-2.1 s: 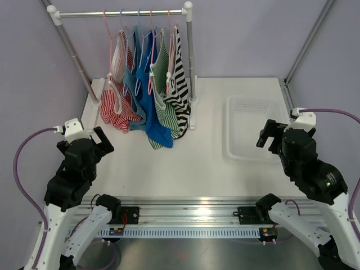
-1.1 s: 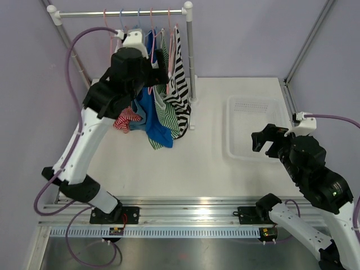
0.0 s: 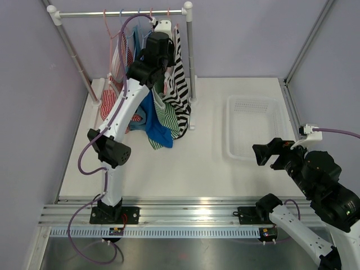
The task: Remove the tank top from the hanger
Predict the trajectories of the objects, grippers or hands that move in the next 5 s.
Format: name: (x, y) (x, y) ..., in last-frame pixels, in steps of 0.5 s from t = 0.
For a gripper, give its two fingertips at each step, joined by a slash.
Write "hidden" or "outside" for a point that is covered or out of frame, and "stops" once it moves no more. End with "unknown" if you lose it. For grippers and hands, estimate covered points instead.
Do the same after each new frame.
black and white striped tank top: (178, 90) (178, 90) (176, 86) (171, 98) (173, 126) (173, 138) (173, 138) (172, 135) (173, 145) (175, 154) (181, 161)
pink hanger: (170, 55) (172, 55) (166, 51) (159, 79) (169, 122) (169, 136) (166, 137) (160, 129) (168, 104) (172, 83) (156, 89)
pink hanger: (154, 55) (154, 55) (154, 55) (154, 55) (151, 53) (147, 51) stops
blue tank top: (152, 94) (152, 94) (152, 94) (151, 95) (145, 94) stops
robot's left gripper: (166, 54)/(170, 54) (170, 54)/(171, 54) (167, 46)/(167, 46) (159, 83)/(159, 83) (163, 132)/(163, 132) (164, 142)/(164, 142) (161, 144)/(161, 144) (144, 144)/(145, 145) (159, 130)/(159, 131) (168, 102)/(169, 102) (157, 94)/(157, 94)
robot's right gripper: (254, 145)/(274, 145) (254, 145)/(274, 145) (251, 144)/(271, 144) (242, 137)/(262, 135) (201, 118)/(216, 113) (189, 117)/(198, 112) (203, 107)/(203, 107) (216, 86)/(216, 86) (200, 127)/(200, 127) (204, 153)/(204, 153) (211, 155)/(211, 155)

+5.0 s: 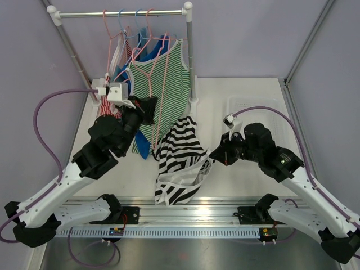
pink hanger: (155, 89) (161, 101) (165, 70) (168, 53) (173, 49) (171, 45) (171, 48) (171, 54) (170, 53) (169, 50) (169, 50)
robot's left gripper: (156, 97)/(156, 97) (161, 106)/(162, 106) (166, 69)/(166, 69) (167, 55)/(167, 55) (173, 54)/(173, 54) (170, 47)/(170, 47) (171, 56)/(172, 56) (170, 58)/(175, 57) (155, 69)/(178, 69) (107, 116)/(132, 112) (91, 150)/(114, 145)
robot's right gripper: (210, 155)/(210, 155) (198, 162)/(214, 158) (202, 158)/(218, 154) (202, 158)/(219, 153) (201, 158)/(217, 153) (198, 158)/(214, 154) (199, 159)/(214, 155) (200, 160)/(215, 155) (195, 160)/(210, 156) (181, 163)/(197, 155) (182, 171)/(199, 163)

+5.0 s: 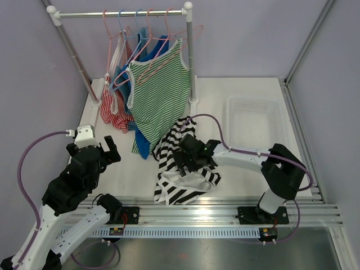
black and white striped tank top: (183, 164) (186, 152) (205, 125) (246, 116) (255, 123) (253, 133) stops
robot's left gripper: (91, 150)/(115, 145) (92, 148)/(116, 143) (88, 147)/(111, 141) (88, 146)/(111, 140) (90, 145)/(113, 139) (96, 100)/(121, 96) (127, 60)/(151, 61) (137, 45)/(157, 50) (143, 51)/(158, 55) (150, 52)/(158, 54) (153, 52)/(154, 52)
robot's right gripper: (182, 173)/(198, 165) (191, 161)/(191, 161) (214, 105)/(214, 105) (264, 91)/(264, 91) (252, 122)/(255, 123) (250, 106)/(270, 112) (229, 122)/(240, 123) (225, 131)/(235, 131) stops

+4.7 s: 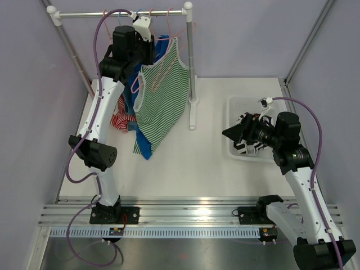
green and white striped tank top: (161, 96) (161, 95) (158, 93) (151, 102) (145, 134) (154, 159) (160, 157) (162, 155) (168, 153) (177, 158) (204, 155)
pink hanger: (152, 54) (152, 52) (147, 53) (133, 76) (124, 125) (143, 152) (151, 147) (154, 145) (164, 137) (169, 107) (137, 85)
blue tank top: (143, 94) (145, 94) (145, 94) (145, 94) (146, 94) (145, 95) (147, 94) (147, 94) (148, 94) (149, 97) (159, 103)
robot's left gripper: (151, 52)/(156, 53) (153, 52)/(153, 52) (150, 47)/(150, 47) (136, 74)/(136, 73) (106, 126)/(106, 126) (143, 151)/(143, 151) (152, 144)/(152, 144) (151, 145)/(151, 145) (155, 146)/(155, 146) (175, 126)/(175, 126) (138, 98)/(138, 98)
robot's right gripper: (223, 132)/(232, 132) (223, 132)/(232, 132) (223, 132)/(232, 132) (223, 131)/(232, 130) (212, 132)/(221, 129) (177, 140)/(190, 134) (189, 130)/(190, 130) (204, 124)/(204, 124) (213, 126)/(213, 126) (210, 137)/(210, 137) (233, 137)/(233, 137)

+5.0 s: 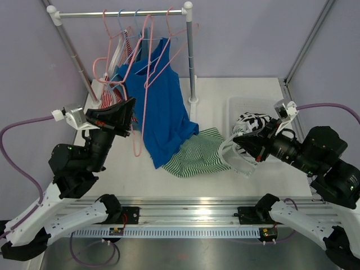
green and white striped tank top: (207, 154) (206, 166) (204, 171) (204, 172) (204, 172) (204, 172) (204, 172) (204, 172) (204, 172) (204, 172) (202, 175)
pink hanger: (132, 84) (140, 96) (143, 90) (152, 63) (159, 55) (161, 59) (161, 47) (165, 44) (165, 49) (166, 53) (166, 52)
robot's left gripper: (135, 97)/(135, 97) (141, 100)/(142, 100) (144, 88)/(144, 88) (152, 60)/(152, 60) (160, 52)/(160, 52) (165, 56)/(165, 56) (159, 38)/(160, 38) (167, 42)/(167, 42) (160, 56)/(170, 54) (136, 67)/(157, 64) (106, 115)/(128, 111)
robot's right gripper: (234, 137)/(234, 137) (210, 139)/(210, 139) (200, 154)/(218, 150) (201, 151)/(218, 147) (203, 150)/(220, 145) (203, 153)/(220, 148) (202, 154)/(219, 149) (202, 154)/(219, 149) (202, 155)/(219, 150) (195, 161)/(212, 156) (200, 163)/(200, 163)

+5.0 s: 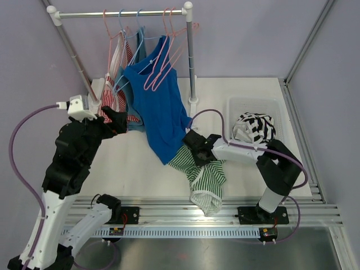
green and white striped tank top: (202, 175) (214, 132) (251, 123) (249, 130) (252, 133) stops
blue tank top: (160, 101) (160, 97) (160, 97) (160, 97) (160, 97) (160, 97) (160, 97) (161, 97) (161, 96) (159, 95) (154, 94)
light blue hanger: (144, 52) (143, 52) (143, 52) (143, 52) (143, 52) (143, 52) (143, 52) (144, 52) (144, 51) (142, 50) (130, 56)
robot's left gripper: (105, 117)/(126, 112) (91, 131)/(114, 125) (91, 136)/(115, 132) (94, 135)/(117, 132) (91, 132)/(114, 127) (104, 89)/(128, 86) (127, 50)/(150, 52) (131, 53)/(147, 55) (144, 56)/(144, 56) (142, 48)/(142, 48) (131, 74)/(131, 74)
robot's right gripper: (201, 163)/(201, 163) (216, 118)/(216, 118) (259, 97)/(259, 97) (244, 127)/(244, 127) (240, 119)/(258, 123) (241, 105)/(260, 109) (226, 125)/(236, 126) (225, 127)/(233, 127) (224, 127)/(232, 128) stops

